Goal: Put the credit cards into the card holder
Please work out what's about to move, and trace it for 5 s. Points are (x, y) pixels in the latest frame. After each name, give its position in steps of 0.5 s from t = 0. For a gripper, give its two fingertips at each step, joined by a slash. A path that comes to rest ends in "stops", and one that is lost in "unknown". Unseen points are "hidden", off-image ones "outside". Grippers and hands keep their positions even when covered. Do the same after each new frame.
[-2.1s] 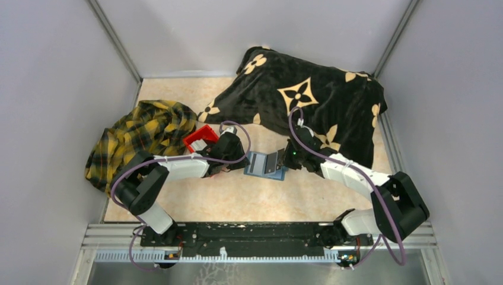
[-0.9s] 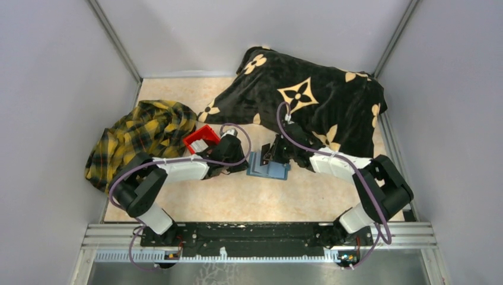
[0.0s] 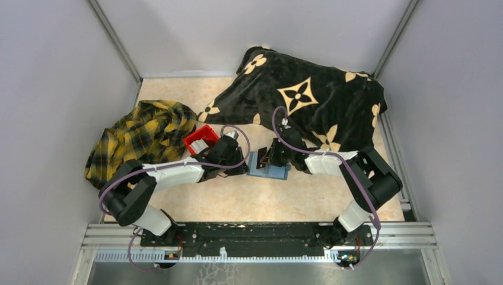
black credit card: (263, 157) (262, 157) (262, 157) (266, 156) (271, 155) (275, 159) (276, 162) (275, 167) (275, 167) (276, 164) (276, 162)
robot's left gripper: (245, 170)/(249, 169) (253, 169)/(256, 168) (256, 167)/(259, 167) (256, 165)/(259, 165) stops
robot's right gripper: (261, 161)/(262, 161) (261, 161)/(261, 161) (262, 160)/(262, 160) (265, 159)/(265, 159) (271, 160)/(272, 160) (275, 161)/(275, 161) (276, 165)/(276, 165) (275, 170)/(275, 170) (275, 171)/(275, 171) (276, 168)/(276, 168) (277, 165)/(277, 165)

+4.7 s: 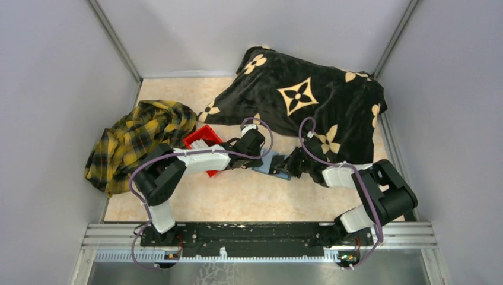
robot's right gripper: (277, 167)/(277, 167) (277, 164)/(277, 164) (275, 164)/(275, 164) (272, 164)/(272, 164) (271, 164)/(271, 164) (270, 165)/(271, 165) (268, 164)/(268, 164) (264, 162)/(266, 163) (266, 162)/(272, 164) (271, 165)/(278, 167) (277, 167)/(286, 169)

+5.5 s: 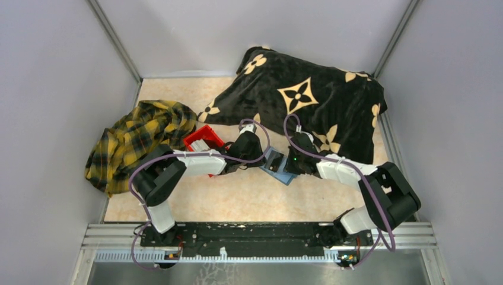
robot's left gripper: (261, 162)/(265, 162) (260, 161)/(265, 161) (253, 160)/(258, 159) (251, 159)/(256, 158) (251, 160)/(255, 159) (250, 162)/(254, 161) (251, 165)/(255, 164) (257, 174)/(260, 174) (254, 181)/(260, 181) (244, 183)/(250, 182) (249, 176)/(255, 175)
robot's right gripper: (285, 169)/(286, 169) (281, 167)/(281, 167) (278, 166)/(278, 166) (276, 166)/(276, 166) stops

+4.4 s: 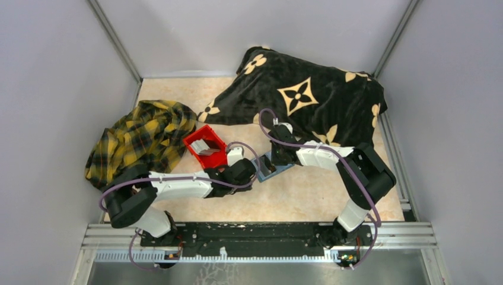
robot's left gripper: (244, 183)/(251, 182) (248, 177)/(254, 176) (252, 174)/(258, 173) (251, 173)/(257, 173) (250, 174)/(257, 173) (252, 172)/(258, 171) stops

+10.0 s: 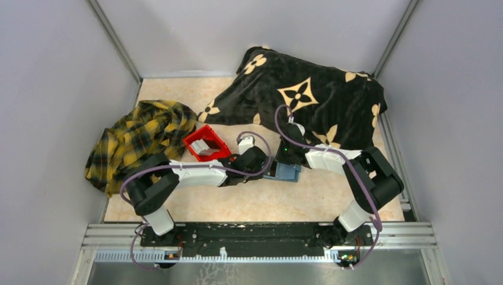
blue card holder: (279, 168) (279, 168) (279, 168) (279, 168) (279, 168) (281, 167) (281, 167) (281, 167) (284, 168) (290, 171) (292, 172)
robot's left gripper: (257, 173)/(262, 172) (259, 172)/(264, 171) (259, 169)/(265, 169) (261, 165)/(267, 165) (261, 167)/(266, 167) (267, 166)/(272, 166) (271, 168)/(276, 168) (272, 168)/(277, 168) (274, 168)/(279, 168) (278, 170)/(283, 171) (280, 172)/(285, 172)
robot's right gripper: (275, 159)/(276, 159) (274, 158)/(275, 158) (272, 157)/(273, 157) (272, 156)/(273, 156) (274, 157)/(274, 157) (274, 158)/(275, 158) (277, 158)/(278, 158) (278, 158)/(280, 159) (281, 158)/(285, 159) (286, 162)/(291, 164) (290, 162)/(295, 163)

